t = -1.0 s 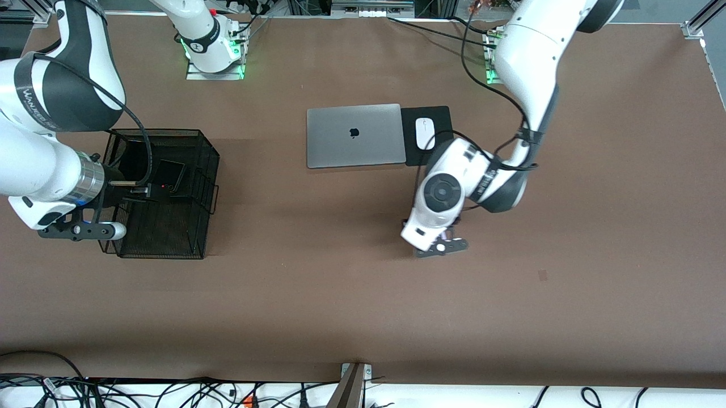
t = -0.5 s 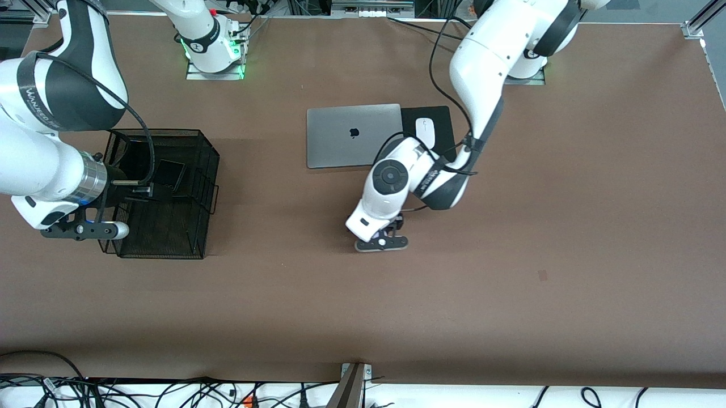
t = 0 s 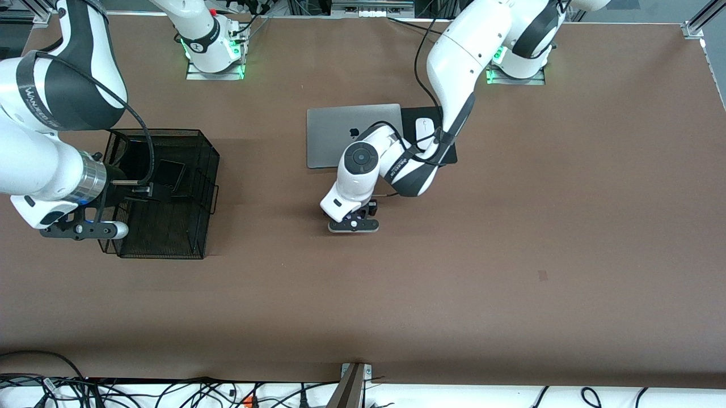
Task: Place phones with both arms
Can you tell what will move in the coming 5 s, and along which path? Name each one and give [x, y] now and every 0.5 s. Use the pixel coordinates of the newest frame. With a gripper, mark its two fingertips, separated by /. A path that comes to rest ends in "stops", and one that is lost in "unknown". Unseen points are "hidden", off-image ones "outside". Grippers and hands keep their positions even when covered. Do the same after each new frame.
robot's left gripper: [334, 216]/[360, 216] [335, 217]/[361, 217] [337, 220]/[366, 219] [392, 233]/[425, 227] [487, 227]/[527, 228] [580, 194]/[627, 200] [652, 142]/[707, 151] [661, 121]/[714, 133] [626, 121]/[675, 134] [625, 124]/[674, 135] [621, 129]/[671, 139]
robot's right gripper: [127, 199]/[168, 200] [127, 198]/[167, 200] [126, 197]/[166, 199] [137, 196]/[177, 197] [238, 214]/[274, 213] [305, 219]/[338, 218] [327, 220]/[358, 217] [331, 220]/[360, 217] [335, 217]/[364, 215] [335, 220]/[363, 217] [334, 223]/[359, 221]

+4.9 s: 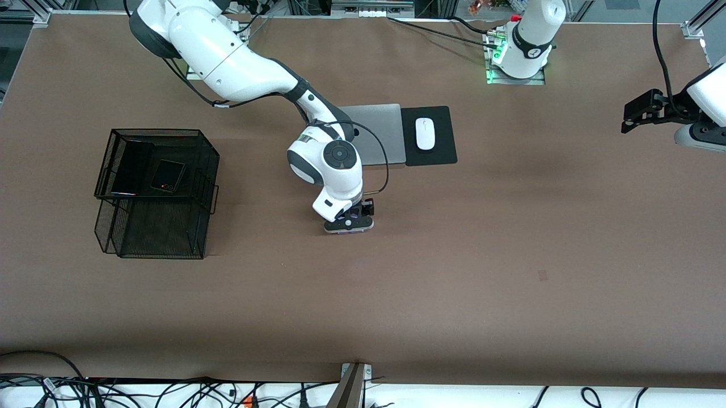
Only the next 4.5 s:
lavender folded phone: hidden [310, 230] [217, 231] [132, 231] [144, 230] [152, 228] stops
robot's left gripper: [624, 129]/[674, 138] [615, 134]/[664, 144] [617, 135]/[666, 144] [616, 139]/[665, 148] [616, 143]/[664, 151] [615, 144]/[663, 152] [616, 144]/[664, 153] [615, 144]/[664, 152] [612, 144]/[660, 152] [608, 143]/[656, 151]
robot's right gripper: [336, 221]/[361, 219] [290, 239]/[318, 239] [187, 232]/[220, 232] [113, 233]/[146, 230] [139, 238]/[166, 235] [139, 228]/[166, 226] [134, 229]/[165, 227] [102, 227]/[138, 225] [92, 194]/[130, 198] [104, 170]/[142, 174]

